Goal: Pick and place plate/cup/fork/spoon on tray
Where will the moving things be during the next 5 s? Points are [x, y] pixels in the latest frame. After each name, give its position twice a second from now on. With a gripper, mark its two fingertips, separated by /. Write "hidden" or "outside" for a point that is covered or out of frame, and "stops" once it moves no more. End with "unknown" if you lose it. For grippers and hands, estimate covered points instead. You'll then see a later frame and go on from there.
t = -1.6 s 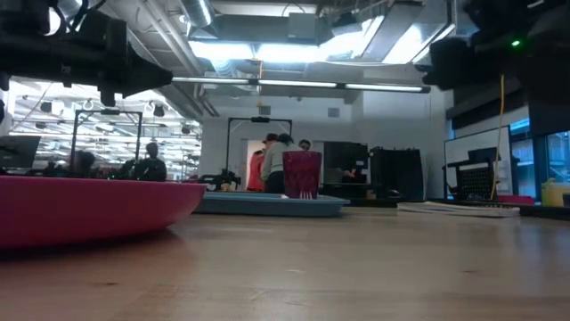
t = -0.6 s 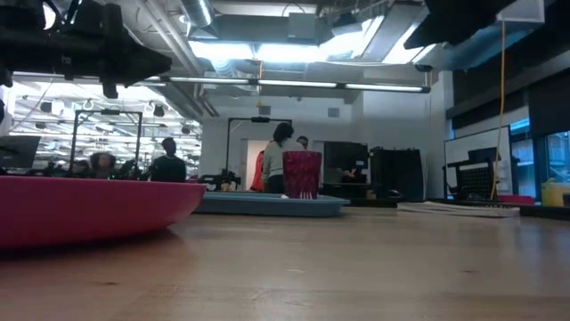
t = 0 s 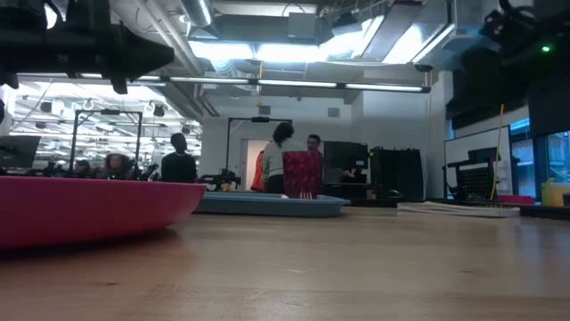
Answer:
robot's left gripper: [174, 56]/[175, 51] [175, 56]/[176, 52] [176, 54]/[176, 50] [177, 57]/[177, 53] [178, 65]/[176, 60] [179, 81]/[178, 77] [180, 76]/[179, 71] [142, 79]/[139, 71] [86, 130]/[81, 126] [73, 167]/[68, 166] [71, 181]/[66, 181]
robot's right gripper: [451, 106]/[458, 107] outside [462, 56]/[449, 60] [441, 80]/[436, 83] [462, 81]/[454, 85] stops

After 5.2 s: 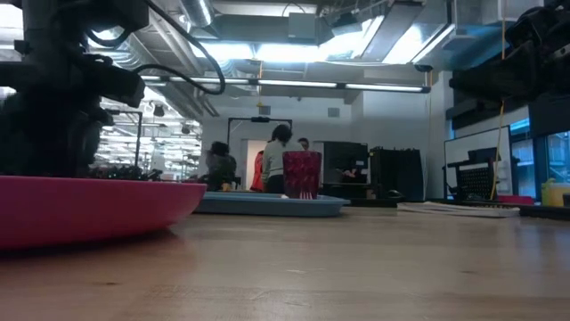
robot's left gripper: [71, 181]/[66, 181] [89, 181]/[82, 181] [100, 181]/[95, 182] [95, 182]/[90, 182] [94, 183]/[89, 183] [94, 183]/[89, 183] [94, 183]/[89, 183] [100, 182]/[95, 183] stops
robot's right gripper: [462, 77]/[455, 82] [462, 78]/[455, 85] [462, 77]/[455, 85] [462, 77]/[455, 85] [462, 77]/[455, 85] [462, 77]/[455, 85] [463, 77]/[456, 85] [465, 77]/[458, 86] [461, 105]/[454, 113] [480, 110]/[469, 119] [480, 110]/[469, 119]

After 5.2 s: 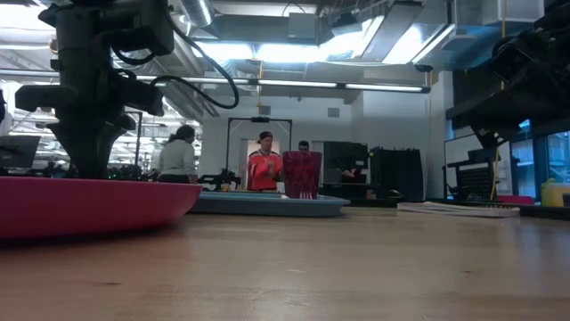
robot's left gripper: [100, 182]/[95, 183] [93, 183]/[86, 183] [93, 183]/[86, 183] [94, 183]/[87, 183] [93, 183]/[86, 183] [94, 183]/[87, 183] [94, 183]/[87, 183] [107, 182]/[101, 181] [241, 106]/[242, 102] [272, 101]/[273, 96] [304, 37]/[304, 32]

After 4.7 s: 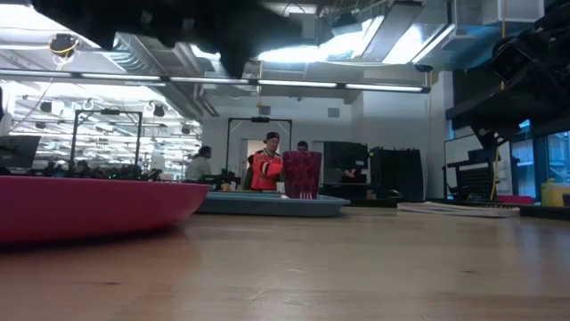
pink plate: [76, 208] [76, 208] [76, 208] [76, 208] [76, 208] [76, 208] [76, 208] [76, 208] [76, 208] [75, 189] [81, 181]
robot's left gripper: [302, 41]/[302, 33] [287, 49]/[286, 45] [223, 59]/[221, 55] [198, 72]/[195, 68] [177, 71]/[175, 66] [175, 30]/[171, 20] [107, 71]/[108, 63] [27, 130]/[29, 130] [28, 155]/[30, 158] [9, 198]/[11, 201] [19, 203]/[21, 205]

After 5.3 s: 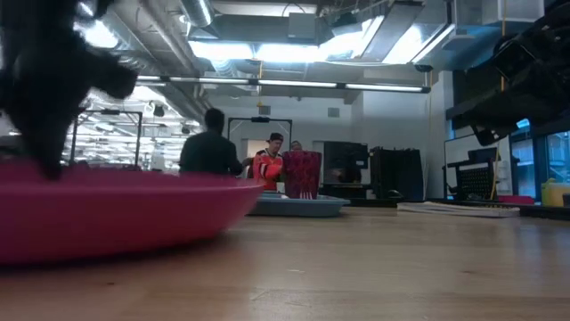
pink plate: [94, 211] [161, 152] [172, 145] [186, 164] [190, 176] [183, 193] [183, 193] [188, 193] [193, 193] stops
robot's left gripper: [52, 181]/[52, 181] [135, 104]/[135, 104] [138, 107]/[138, 107] [152, 135]/[152, 135] [151, 145]/[153, 147] [152, 146]/[154, 147] [133, 154]/[135, 155] [108, 177]/[110, 179] [117, 179]/[120, 181] [170, 101]/[172, 101] [166, 78]/[167, 78]
robot's right gripper: [480, 110]/[469, 118] [480, 112]/[469, 119] [480, 112]/[469, 119] [480, 112]/[469, 119] [480, 112]/[469, 119] [480, 112]/[469, 119] [480, 112]/[469, 119] [480, 112]/[469, 119] [480, 112]/[469, 119] [480, 112]/[469, 119] [479, 81]/[466, 87]

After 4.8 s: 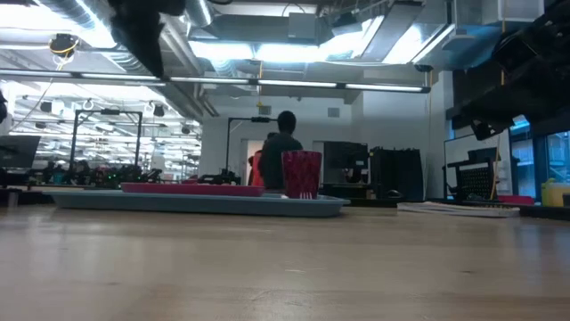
robot's left gripper: [163, 76]/[164, 76] [173, 84]/[173, 83] [156, 67]/[154, 64] [144, 51]/[141, 48] [141, 65]/[138, 62] [140, 70]/[137, 67] [145, 74]/[143, 72] stops
robot's right gripper: [477, 105]/[466, 112] [484, 76]/[470, 83] [495, 41]/[480, 50] [509, 45]/[491, 53] [508, 73]/[491, 80] [514, 65]/[497, 72] [515, 61]/[498, 69] [511, 94]/[495, 98] [489, 68]/[477, 74] [472, 74]/[463, 79] [473, 74]/[463, 79]

